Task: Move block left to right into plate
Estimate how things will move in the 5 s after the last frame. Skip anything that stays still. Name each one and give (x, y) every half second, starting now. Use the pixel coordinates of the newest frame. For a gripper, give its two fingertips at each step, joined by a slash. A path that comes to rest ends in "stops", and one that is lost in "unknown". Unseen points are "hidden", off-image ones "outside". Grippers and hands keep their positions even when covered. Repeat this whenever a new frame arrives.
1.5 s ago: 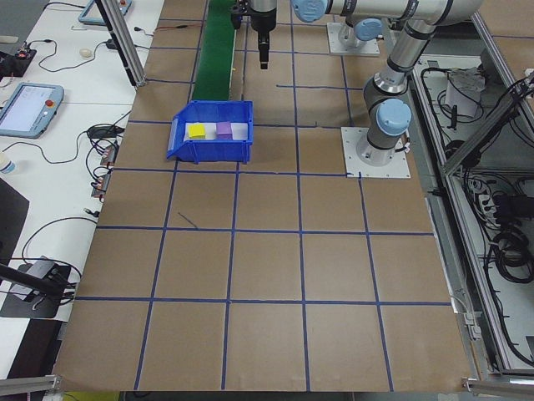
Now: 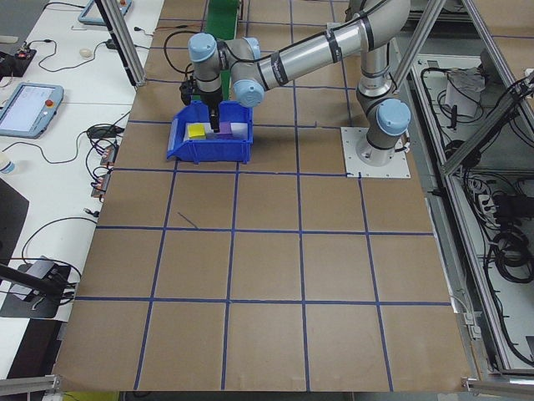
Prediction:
purple block: (224, 130) (224, 130) (224, 130) (223, 129) (220, 117) (216, 93) (207, 83) (207, 85) (209, 86) (210, 81) (210, 75)
robot's left gripper: (217, 130)/(216, 113) (216, 132)/(216, 114) (219, 136)/(219, 121) (223, 135)/(223, 130) (219, 123)/(219, 118) (213, 93)/(214, 88) (205, 83)/(206, 78) (205, 89)/(207, 76) (207, 90)/(210, 74) (209, 88)/(210, 71) (199, 117)/(200, 100)
robot's right gripper: outside outside outside outside outside outside outside outside outside outside (236, 9)/outside

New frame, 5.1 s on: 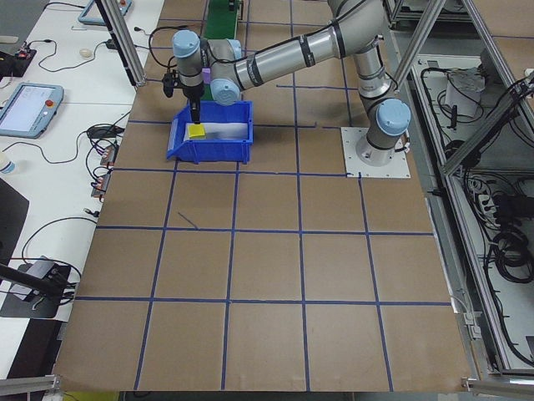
purple block: (210, 74) (211, 69) (212, 64) (213, 59) (214, 54) hidden hidden hidden hidden hidden hidden
yellow block: (197, 131) (196, 131) (196, 132) (195, 132) (198, 109) (201, 95) (204, 87) (205, 83) (206, 84) (206, 86) (207, 81)
robot's left gripper: (197, 122)/(198, 104) (198, 135)/(197, 118) (199, 142)/(199, 133) (200, 138)/(200, 132) (200, 117)/(199, 111) (209, 87)/(209, 82) (210, 83)/(211, 77) (209, 89)/(210, 83) (208, 95)/(210, 79) (208, 91)/(211, 75) (222, 76)/(224, 60)
robot's right gripper: (231, 11)/(231, 3) (214, 23)/(215, 16) (207, 31)/(209, 25) (208, 38)/(210, 32) (208, 39)/(211, 34) (208, 39)/(213, 34) (208, 40)/(213, 35) (214, 44)/(215, 43) (217, 30)/(218, 28) outside outside

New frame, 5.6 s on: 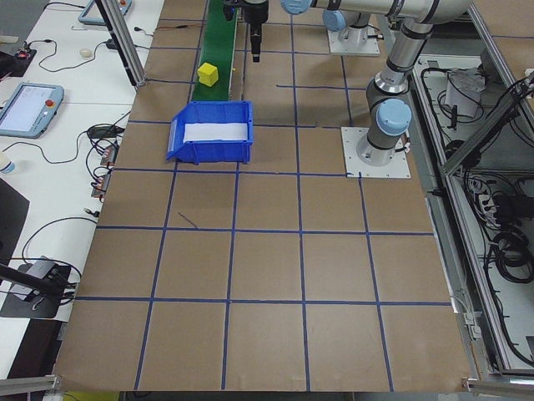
yellow block: (208, 74) (209, 69) (209, 64) (210, 59) (211, 54) (211, 50) (212, 45) (213, 40) (214, 36) (215, 32) (215, 28)
robot's right gripper: outside outside outside outside outside outside outside outside (214, 1)/(221, 1) (212, 6)/(220, 6) (213, 11)/(220, 10)

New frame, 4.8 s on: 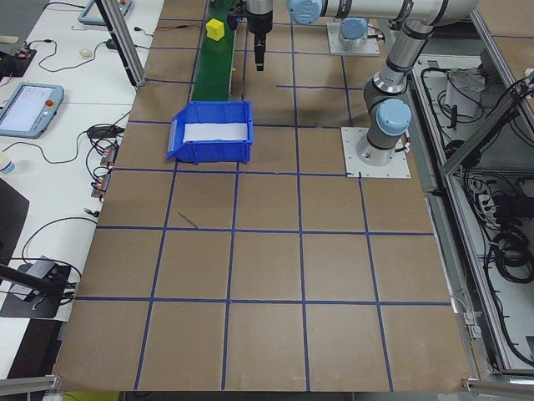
robot's right gripper: (212, 9)/(220, 9) (213, 12)/(220, 12) (213, 16)/(220, 16) (214, 24)/(216, 23) (216, 2)/outside outside outside outside outside outside outside

